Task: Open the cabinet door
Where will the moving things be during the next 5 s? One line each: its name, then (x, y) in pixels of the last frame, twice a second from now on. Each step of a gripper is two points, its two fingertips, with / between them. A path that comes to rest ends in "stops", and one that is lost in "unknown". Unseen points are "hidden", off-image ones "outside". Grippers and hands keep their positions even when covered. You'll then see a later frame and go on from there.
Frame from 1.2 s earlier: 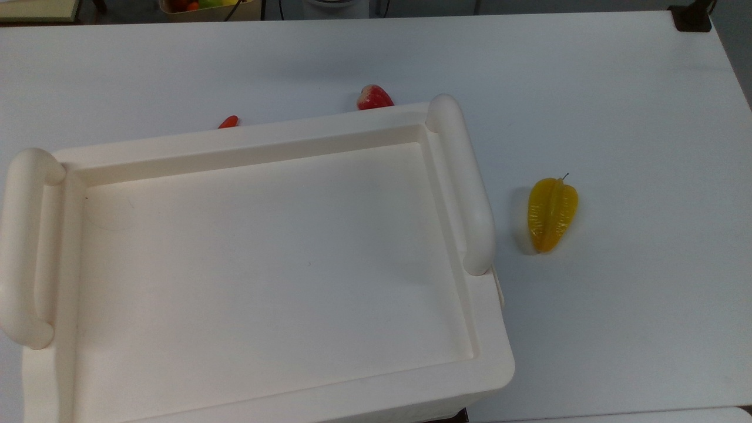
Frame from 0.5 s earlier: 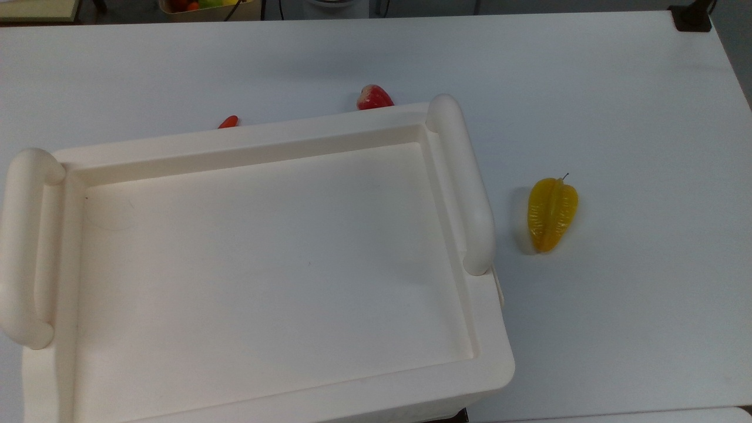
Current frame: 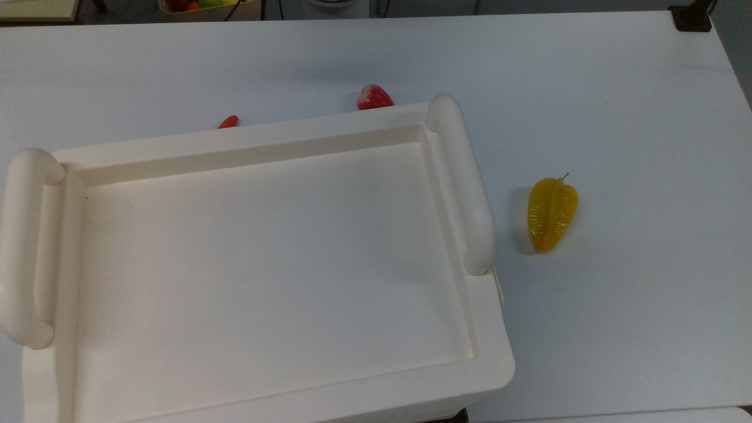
gripper: outside (217, 15)/(279, 8) (222, 35)/(291, 24) (213, 39)/(288, 28) (248, 90)/(325, 78) (260, 108)/(339, 96) (265, 129)/(344, 118) (303, 135)/(380, 122) (326, 165)/(391, 155) (353, 176)/(389, 171) (373, 174)/(386, 172)

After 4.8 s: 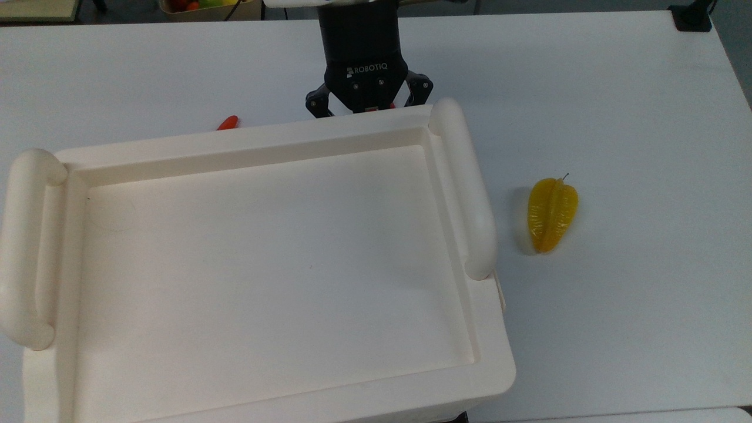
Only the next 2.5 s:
white cabinet door: hidden hidden (265, 167) (253, 154) (247, 147) (243, 145)
gripper: (373, 174)/(386, 172) (370, 165)/(383, 163) (345, 111)/(357, 109) (251, 54)/(300, 51) (194, 4)/(259, 9) (178, 1)/(242, 10)

